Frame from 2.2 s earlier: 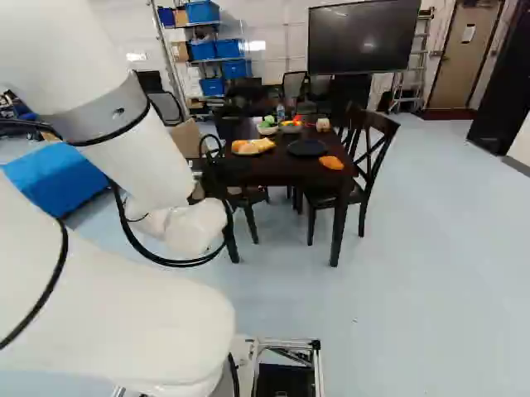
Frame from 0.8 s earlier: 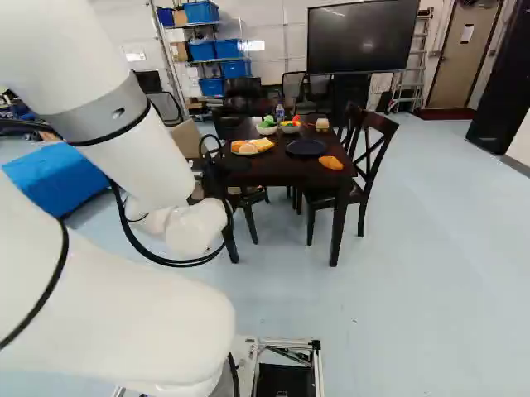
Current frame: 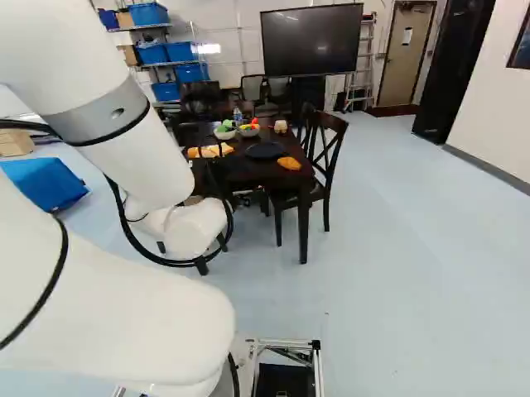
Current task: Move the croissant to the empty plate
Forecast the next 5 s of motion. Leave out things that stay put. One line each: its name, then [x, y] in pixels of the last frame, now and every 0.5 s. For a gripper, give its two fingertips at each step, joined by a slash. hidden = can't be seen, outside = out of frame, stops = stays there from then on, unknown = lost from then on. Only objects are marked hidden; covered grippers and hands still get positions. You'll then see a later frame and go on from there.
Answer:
orange croissant: [289, 164] [272, 167] [266, 172] [272, 178] [265, 187] [256, 195] [250, 200] stops

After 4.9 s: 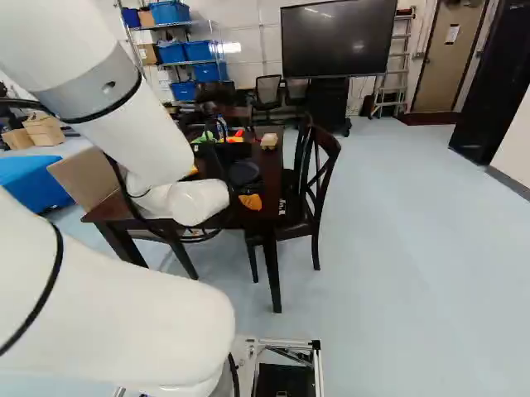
black gripper with orange fingertips: [221, 179]/[262, 179] [222, 184]/[263, 184] [223, 188]/[263, 188] [224, 191]/[263, 191] [224, 192]/[263, 192] [223, 192]/[262, 192] [222, 190]/[261, 190] [223, 192]/[261, 187] [224, 196]/[261, 183] stops

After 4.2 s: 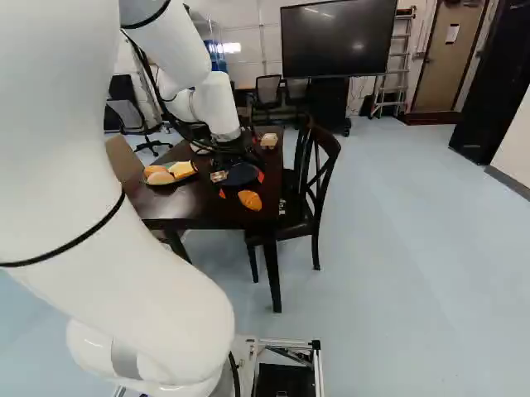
black gripper with orange fingertips: [224, 198]/[261, 182] [225, 198]/[260, 183] [226, 199]/[260, 184] [227, 200]/[259, 185] [228, 203]/[259, 189] [229, 206]/[260, 192] [229, 208]/[260, 196] [232, 207]/[258, 196] [235, 205]/[257, 196] [238, 203]/[255, 196] [237, 201]/[255, 194]

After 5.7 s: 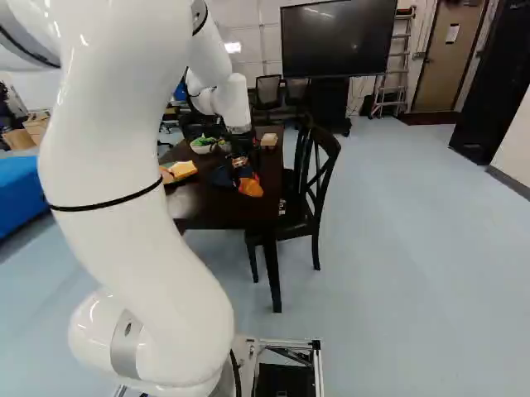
orange croissant: [251, 187] [252, 176] [251, 167] [250, 160] [248, 153] [246, 156] [243, 159] [244, 164] [244, 167] stops
black gripper with orange fingertips: [239, 189]/[258, 182] [241, 178]/[259, 170] [240, 169]/[258, 162] [238, 163]/[256, 155] [237, 156]/[254, 149] [234, 159]/[252, 152] [232, 162]/[249, 155] [233, 166]/[250, 159] [233, 168]/[252, 162] [233, 170]/[253, 163] [230, 168]/[252, 158]

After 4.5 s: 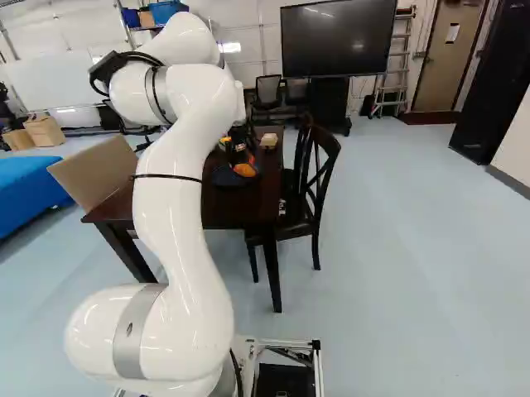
black gripper with orange fingertips: [233, 170]/[253, 163] [230, 168]/[252, 158] [226, 166]/[252, 154] [223, 162]/[250, 150] [221, 157]/[248, 145] [219, 152]/[247, 140] [219, 151]/[247, 138] [220, 153]/[248, 140] [221, 155]/[251, 142] [223, 158]/[253, 145] [224, 162]/[256, 151]

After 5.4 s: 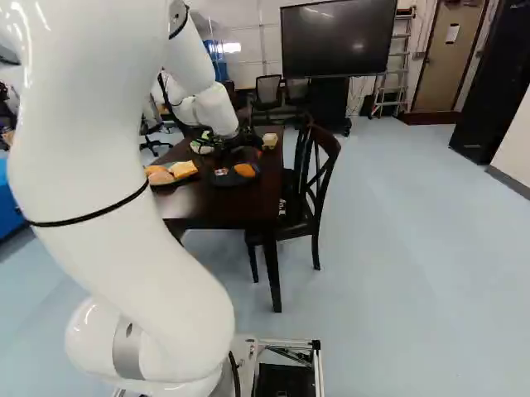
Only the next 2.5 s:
black gripper with orange fingertips: [224, 165]/[258, 156] [226, 169]/[261, 163] [226, 172]/[262, 168] [225, 176]/[263, 175] [222, 182]/[263, 183] [221, 186]/[262, 187]

